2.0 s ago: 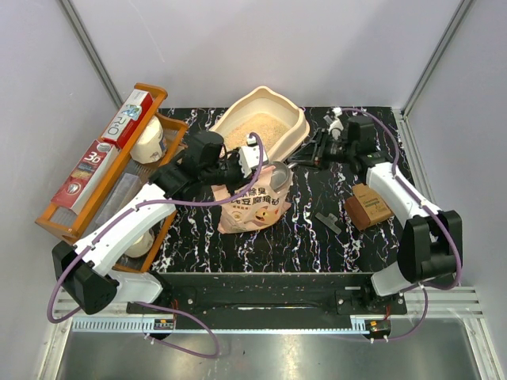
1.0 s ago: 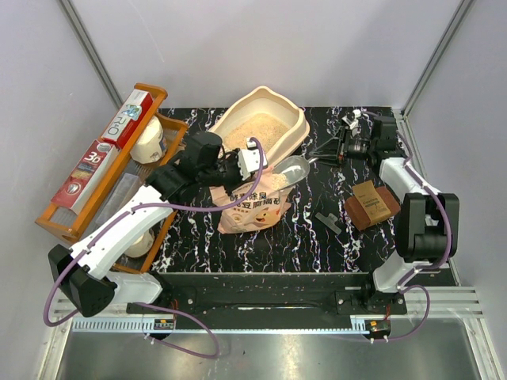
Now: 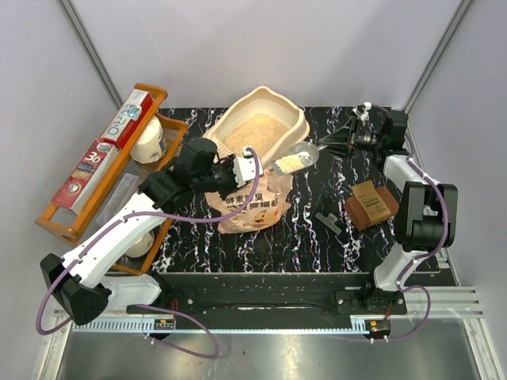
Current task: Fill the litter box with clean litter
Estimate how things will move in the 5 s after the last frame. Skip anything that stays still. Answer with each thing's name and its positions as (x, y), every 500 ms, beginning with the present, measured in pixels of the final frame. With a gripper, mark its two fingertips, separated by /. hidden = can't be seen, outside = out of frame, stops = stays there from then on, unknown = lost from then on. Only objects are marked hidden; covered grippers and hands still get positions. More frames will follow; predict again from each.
clear plastic scoop: (303, 155) (296, 128) (293, 105) (298, 103) (279, 104) (287, 123) (289, 161) (280, 177) (277, 179) stops
robot's left gripper: (250, 181)/(250, 181) (249, 184)/(249, 184) (247, 187)/(247, 187) (247, 188)/(247, 188) (247, 188)/(247, 188) (246, 188)/(246, 188) (246, 184)/(246, 184) (247, 185)/(247, 185) (249, 184)/(249, 184) (252, 183)/(252, 183) (263, 184)/(263, 184)
robot's right gripper: (319, 143)/(319, 146) (316, 91)/(317, 94) (309, 92)/(313, 94) (313, 88)/(317, 89) (277, 92)/(281, 92) (293, 103)/(297, 100) (297, 143)/(300, 139) (283, 164)/(285, 160) (277, 164)/(281, 162) (276, 170)/(280, 169) (269, 178)/(274, 177)

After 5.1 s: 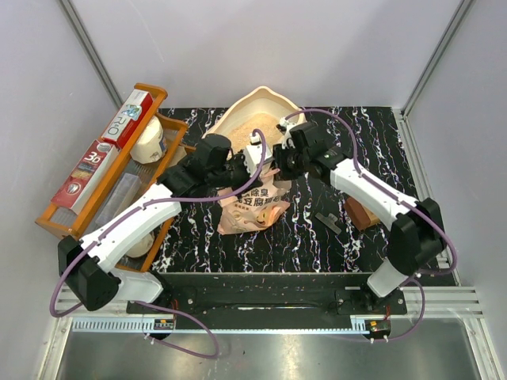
clear plastic scoop: (273, 177) (267, 169) (286, 167) (295, 174) (299, 174) (303, 176) (309, 168) (310, 146) (307, 120) (296, 101) (280, 103)
pink cat litter bag: (253, 201) (250, 200) (252, 201) (252, 206) (251, 208) stops
robot's left gripper: (263, 183)/(263, 183) (262, 180)/(262, 180) (256, 179)/(256, 179) (254, 182)/(254, 182) (249, 185)/(249, 185) (250, 186)/(250, 186) (248, 188)/(248, 188) (243, 192)/(243, 192) stops
robot's right gripper: (267, 178)/(272, 177) (271, 157)/(274, 159) (301, 151)/(302, 153) (310, 162)/(311, 165) (323, 154)/(323, 157) (326, 161)/(326, 164) (328, 160)/(328, 163) (334, 140)/(335, 143) (338, 103)/(340, 106) (308, 87)/(312, 89) (289, 97)/(293, 98)

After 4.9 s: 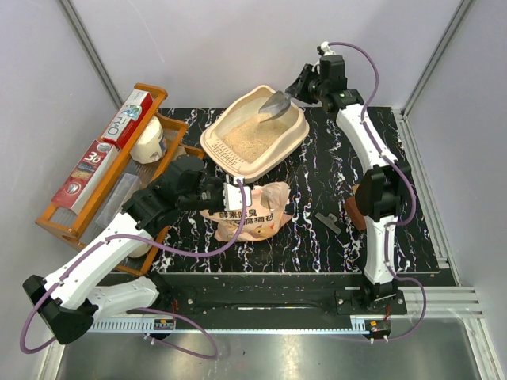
clear plastic scoop: (279, 102) (291, 107) (329, 105) (354, 158) (338, 178) (343, 176) (341, 175) (341, 176) (342, 178) (347, 176) (347, 176)
robot's right gripper: (289, 92)/(293, 93) (300, 95)/(305, 96) (335, 94)/(340, 95) (367, 146)/(372, 147) (350, 165)/(353, 166) (357, 161)/(359, 162) (354, 161)/(356, 163) (354, 161)/(359, 164) (366, 163)/(377, 167) (366, 141)/(378, 143) (301, 170)/(309, 165)

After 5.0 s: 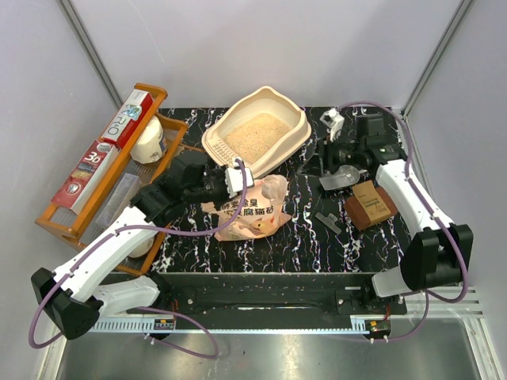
robot's left gripper: (246, 191)/(246, 191) (246, 190)/(246, 190) (252, 189)/(252, 189) (259, 187)/(259, 187) (259, 187)/(259, 187) (259, 187)/(259, 187) (259, 187)/(259, 187) (259, 187)/(259, 187) (260, 187)/(260, 187) (260, 186)/(260, 186) (257, 178)/(261, 190)
robot's right gripper: (299, 172)/(306, 167) (278, 183)/(287, 178) (290, 188)/(290, 188) (299, 181)/(303, 178) (304, 202)/(314, 188) (300, 203)/(308, 186) (291, 207)/(297, 191) (285, 209)/(289, 194) (281, 208)/(283, 196) (281, 205)/(283, 197) (283, 200)/(283, 200)

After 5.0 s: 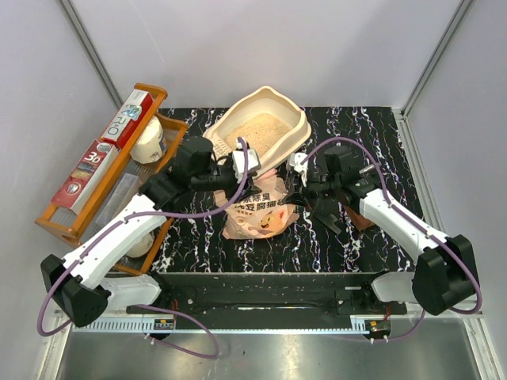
robot's left gripper: (258, 175)/(262, 189) (258, 131)/(259, 133) (265, 161)/(265, 161) (274, 175)/(274, 175) (282, 180)/(282, 180) (284, 182)/(284, 182) (285, 182)/(285, 182) (285, 185)/(285, 185) stops
robot's right gripper: (283, 200)/(283, 200) (281, 196)/(281, 196) (282, 198)/(282, 198) (280, 196)/(280, 196) (280, 195)/(280, 195) (285, 196)/(286, 193) (289, 194)/(291, 188) (284, 197)/(287, 185) (280, 198)/(282, 187) (279, 200)/(280, 188) (281, 195)/(283, 182)

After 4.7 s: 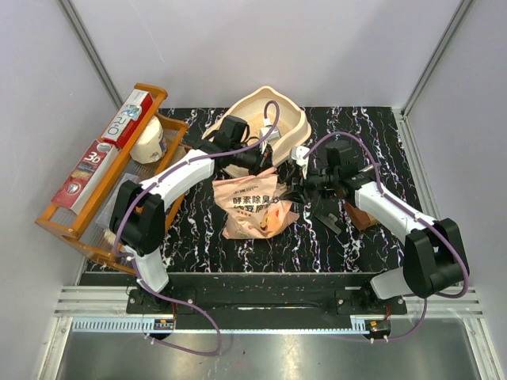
pink cat litter bag: (253, 205) (253, 205) (253, 206) (255, 204) (261, 201) (265, 197) stops
robot's left gripper: (281, 182)/(281, 182) (281, 183)/(281, 183) (280, 184)/(280, 184) (263, 170)/(263, 170) (219, 168)/(225, 177) (223, 183)/(227, 195) (244, 184)/(244, 184) (241, 189)/(241, 189) (243, 191)/(243, 191) stops
robot's right gripper: (280, 196)/(282, 184) (280, 196)/(281, 183) (279, 198)/(279, 187) (282, 192)/(282, 192) (288, 190)/(288, 190) (294, 188)/(294, 188) (293, 184)/(293, 184) (297, 190)/(297, 190) (300, 194)/(300, 194) (295, 193)/(296, 191) (290, 190)/(292, 187)

